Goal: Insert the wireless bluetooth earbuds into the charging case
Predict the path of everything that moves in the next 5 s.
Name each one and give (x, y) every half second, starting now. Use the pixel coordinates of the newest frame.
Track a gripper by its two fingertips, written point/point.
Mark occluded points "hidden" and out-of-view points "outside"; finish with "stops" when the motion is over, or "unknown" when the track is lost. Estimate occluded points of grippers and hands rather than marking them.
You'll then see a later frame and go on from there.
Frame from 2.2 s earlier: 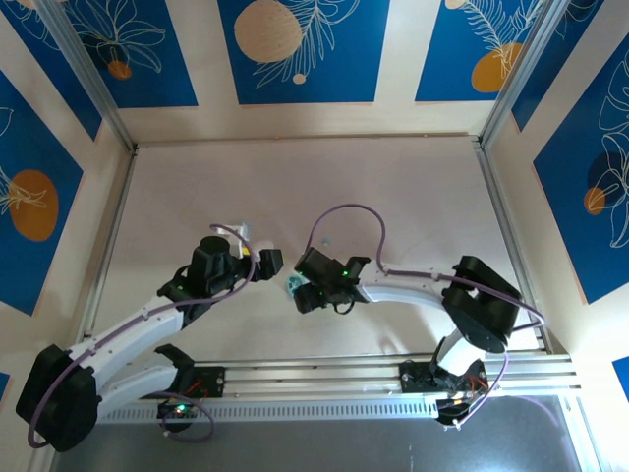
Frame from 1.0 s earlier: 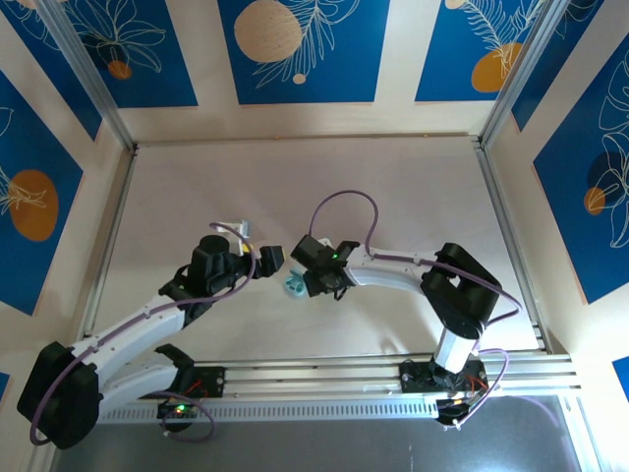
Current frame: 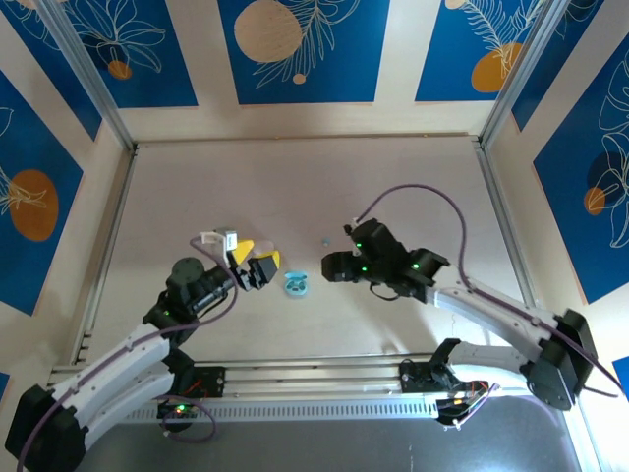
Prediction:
robot's right gripper: (327, 265)/(350, 262) (350, 269)/(370, 273) (367, 258)/(380, 268) (360, 259)/(371, 268) (354, 263)/(364, 271) (353, 264)/(363, 271) (351, 266)/(360, 272) (350, 268)/(359, 274) (350, 272)/(358, 277) stops

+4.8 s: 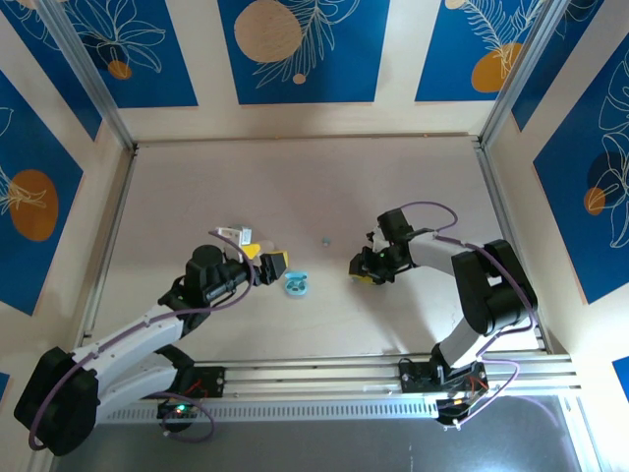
robot's left gripper: (260, 246)/(285, 253) (260, 246)/(285, 253) (260, 246)/(285, 253) (260, 246)/(285, 253) (259, 246)/(284, 253) (254, 246)/(281, 252) (249, 246)/(277, 251) (246, 245)/(276, 249) (245, 249)/(274, 253) (258, 284)/(265, 284) (270, 290)/(271, 290)
robot's right gripper: (351, 274)/(359, 278) (351, 275)/(359, 278) (352, 276)/(359, 278) (353, 276)/(358, 278) (353, 275)/(357, 277) (361, 262)/(366, 262) (379, 262)/(384, 260) (375, 263)/(379, 260) (378, 270)/(382, 267) (367, 280)/(373, 279) (366, 283)/(371, 282)

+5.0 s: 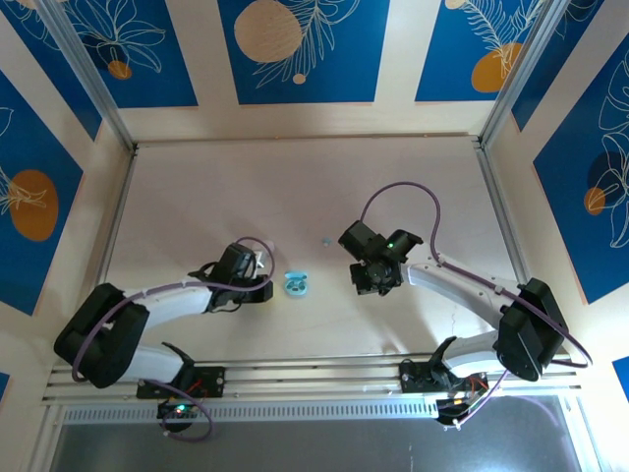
robot's left gripper: (269, 290)/(271, 290) (285, 287)/(286, 287) (289, 287)/(291, 287) (252, 255)/(272, 253) (230, 259)/(255, 252) (228, 254)/(252, 247) stops
robot's right gripper: (366, 283)/(371, 283) (365, 282)/(370, 281) (362, 281)/(367, 280) (346, 281)/(350, 279) (316, 280)/(320, 277) (312, 280)/(315, 278) stops

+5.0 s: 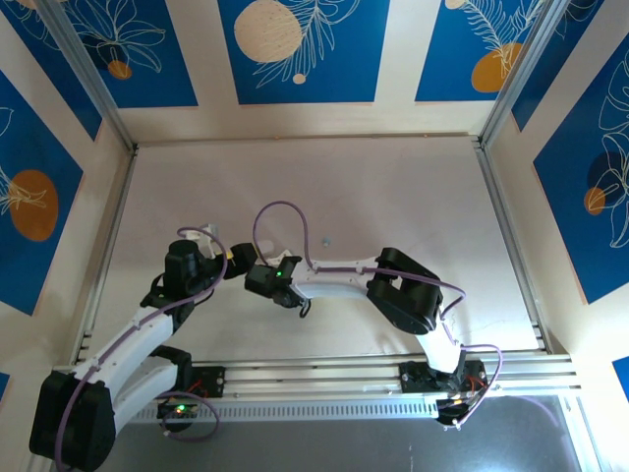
robot's right gripper: (309, 283)/(315, 277) (304, 279)/(313, 272) (321, 275)/(330, 271) (325, 275)/(325, 275) (315, 276)/(315, 276) (313, 276)/(313, 276) (310, 279)/(310, 279) (313, 276)/(313, 276) (332, 270)/(335, 270) (326, 276)/(329, 277) (313, 281)/(317, 281)

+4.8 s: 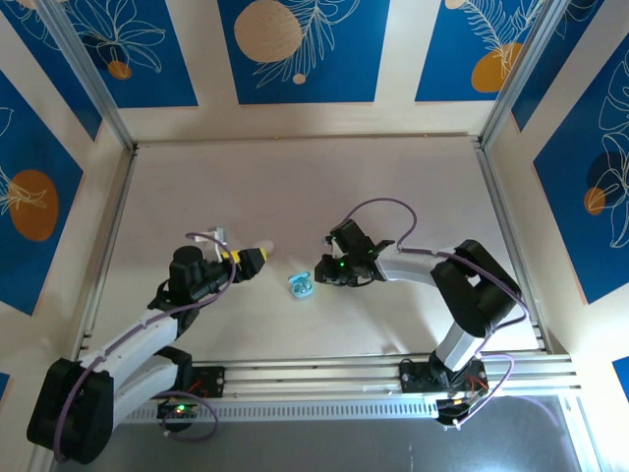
robot's left gripper: (242, 253)/(264, 251) (242, 253)/(264, 251) (249, 253)/(271, 255) (261, 250)/(282, 271) (270, 258)/(295, 270) (260, 253)/(284, 256) (258, 250)/(281, 254) stops
robot's right gripper: (317, 277)/(321, 278) (310, 284)/(314, 284) (315, 284)/(322, 285) (331, 262)/(348, 264) (325, 246)/(347, 253) (307, 226)/(328, 233) (307, 230)/(328, 237) (305, 237)/(326, 243) (308, 240)/(326, 246) (311, 240)/(327, 245) (315, 241)/(329, 245)

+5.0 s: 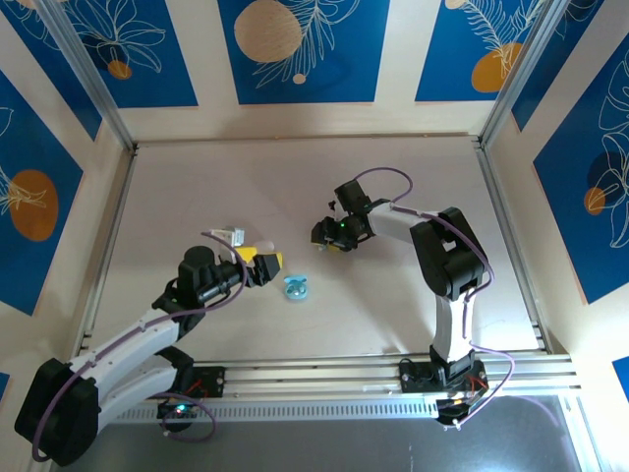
light blue earbud: (322, 246) (322, 246) (322, 246) (321, 247) (320, 247) (326, 250) (332, 254) (337, 258) (340, 261) (341, 261) (345, 261)
robot's left gripper: (256, 249)/(279, 254) (256, 249)/(279, 254) (256, 249)/(279, 254) (256, 249)/(279, 254) (256, 249)/(279, 254) (254, 250)/(277, 254) (249, 256)/(267, 258) (263, 281)/(266, 281) (278, 293)/(280, 292) (280, 289)/(280, 289) (285, 285)/(285, 285)
robot's right gripper: (315, 241)/(329, 245) (320, 242)/(329, 245) (319, 242)/(328, 245) (319, 243)/(326, 245) (319, 244)/(323, 245) (319, 243)/(322, 244) (332, 246)/(335, 247) (339, 255)/(341, 255) (340, 256)/(343, 256) (343, 255)/(345, 256) (346, 255)/(349, 256)

